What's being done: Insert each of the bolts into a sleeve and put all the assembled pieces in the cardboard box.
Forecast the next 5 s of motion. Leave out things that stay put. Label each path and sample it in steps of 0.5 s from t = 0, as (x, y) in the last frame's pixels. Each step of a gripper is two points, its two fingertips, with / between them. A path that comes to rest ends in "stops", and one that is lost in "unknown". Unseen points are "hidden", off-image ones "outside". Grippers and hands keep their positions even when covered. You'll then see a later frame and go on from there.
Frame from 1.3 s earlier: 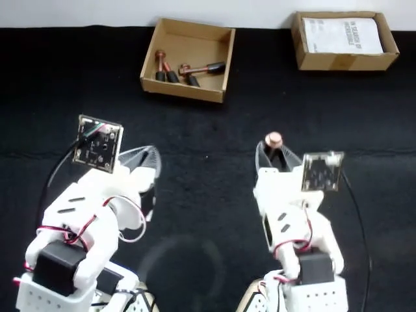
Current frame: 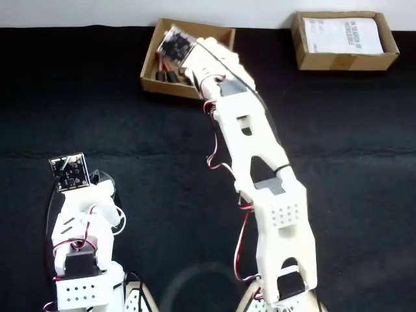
left gripper: (96, 171)/(99, 172) (96, 171)/(99, 172) (96, 171)/(99, 172) (101, 171)/(105, 172) (106, 172)/(110, 173) (110, 174)/(114, 174) (114, 175)/(118, 175) (112, 203)/(116, 204) (111, 217)/(115, 218) stops
right gripper: (192, 75)/(201, 69) (196, 83)/(205, 75) (200, 84)/(210, 73) (219, 72)/(233, 65) (265, 92)/(278, 87) (316, 120)/(327, 118) (366, 148)/(376, 149) (313, 181)/(318, 182) (295, 226)/(300, 227) (282, 230)/(286, 231) (279, 230)/(283, 232)

